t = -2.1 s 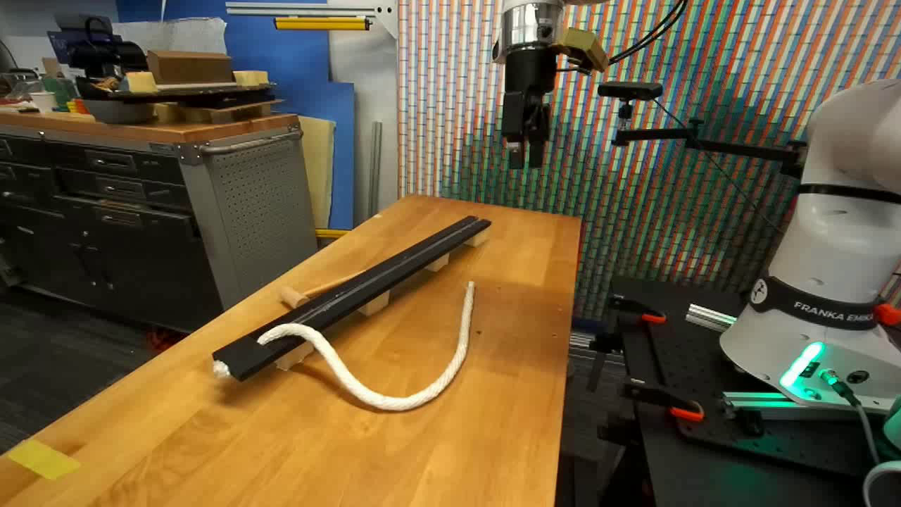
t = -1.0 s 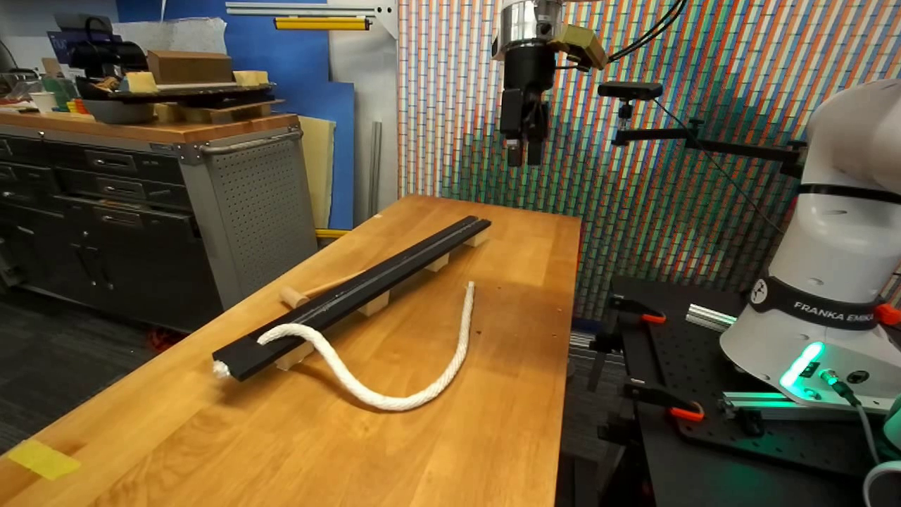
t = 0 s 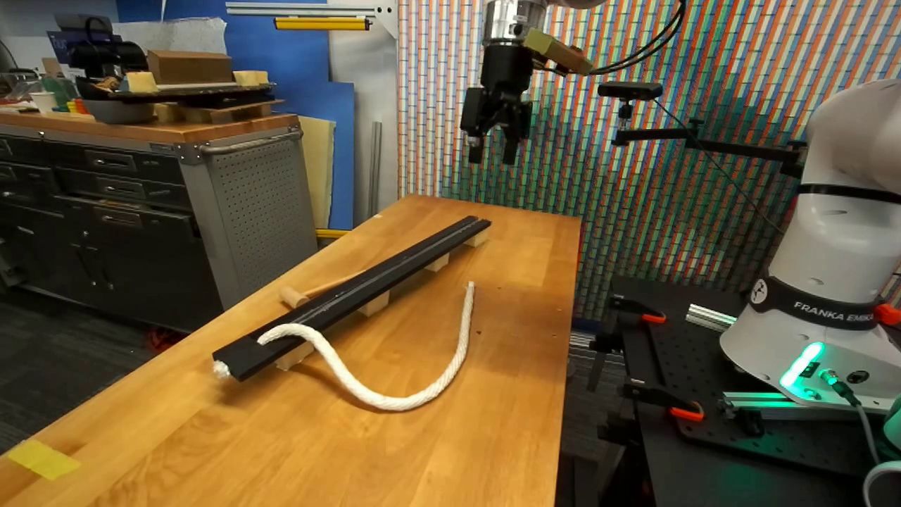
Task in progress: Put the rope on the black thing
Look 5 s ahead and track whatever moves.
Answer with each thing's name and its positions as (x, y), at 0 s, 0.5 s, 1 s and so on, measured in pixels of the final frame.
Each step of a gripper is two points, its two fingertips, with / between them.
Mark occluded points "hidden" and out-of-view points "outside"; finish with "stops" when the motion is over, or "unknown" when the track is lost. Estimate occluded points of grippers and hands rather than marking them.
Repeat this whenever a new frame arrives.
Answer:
white rope: (390, 403) (390, 403) (390, 403) (390, 403) (390, 403) (390, 403) (390, 403) (390, 403) (390, 402) (390, 397) (388, 382)
gripper: (506, 165)/(476, 164) (508, 187)/(469, 194) (517, 213)/(479, 224) (508, 226)/(471, 235) (497, 244)/(460, 251) (485, 253)/(446, 257) (486, 271)/(448, 276) (486, 283)/(452, 290) (475, 289)/(462, 291) (468, 286)/(464, 286) (460, 264)/(456, 264)

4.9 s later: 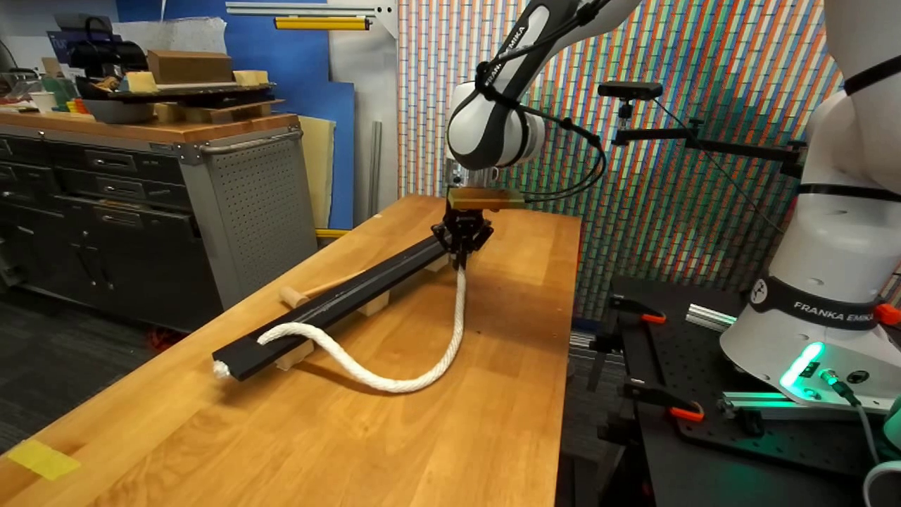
white rope: (389, 384) (387, 363) (386, 341) (382, 320) (375, 300) (368, 280) stops
gripper: (461, 269)/(457, 269) (453, 229)/(449, 229) (453, 213)/(449, 212) (462, 201)/(458, 200) (475, 195)/(471, 194) (480, 201)/(477, 200) (485, 204)/(482, 203) (487, 206)/(484, 205) (483, 210)/(480, 209) (482, 218)/(478, 217) (481, 219)/(477, 218)

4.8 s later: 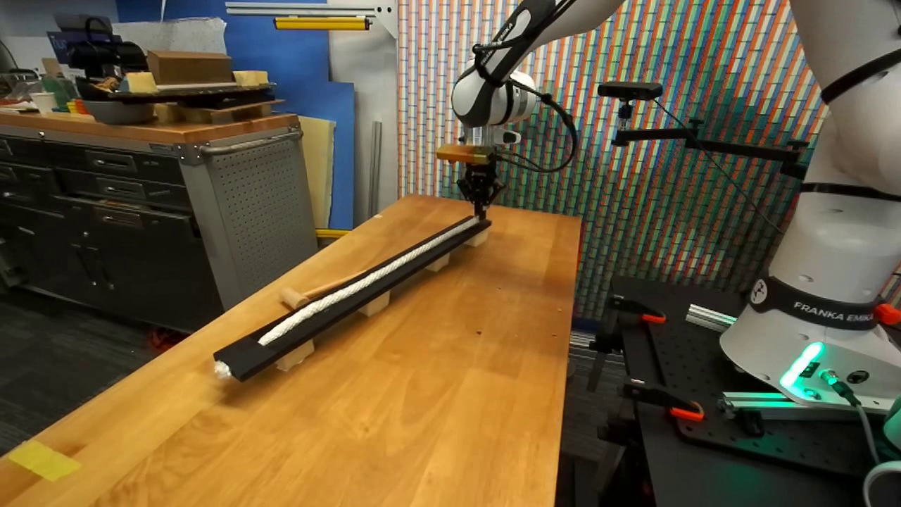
gripper: (482, 219)/(479, 218) (476, 219)/(473, 218) (475, 219)/(472, 218) (478, 216)/(467, 214) (484, 213)/(461, 207) (485, 212)/(458, 205) (477, 215)/(459, 210) (469, 214)/(468, 213) (470, 213)/(470, 213) (475, 214)/(475, 214) (483, 219)/(483, 219)

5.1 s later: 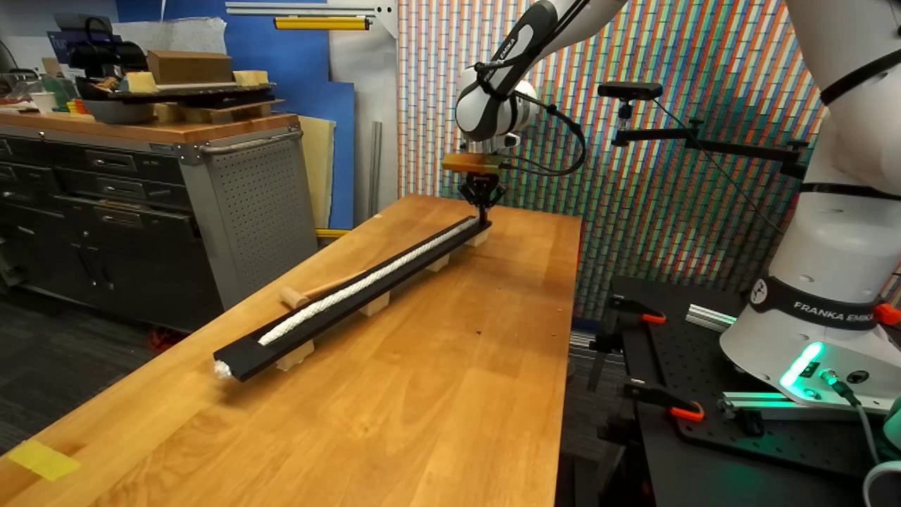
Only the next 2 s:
gripper: (484, 220)/(483, 220) (490, 215)/(476, 214) (493, 200)/(462, 196) (490, 192)/(455, 191) (489, 181)/(454, 182)

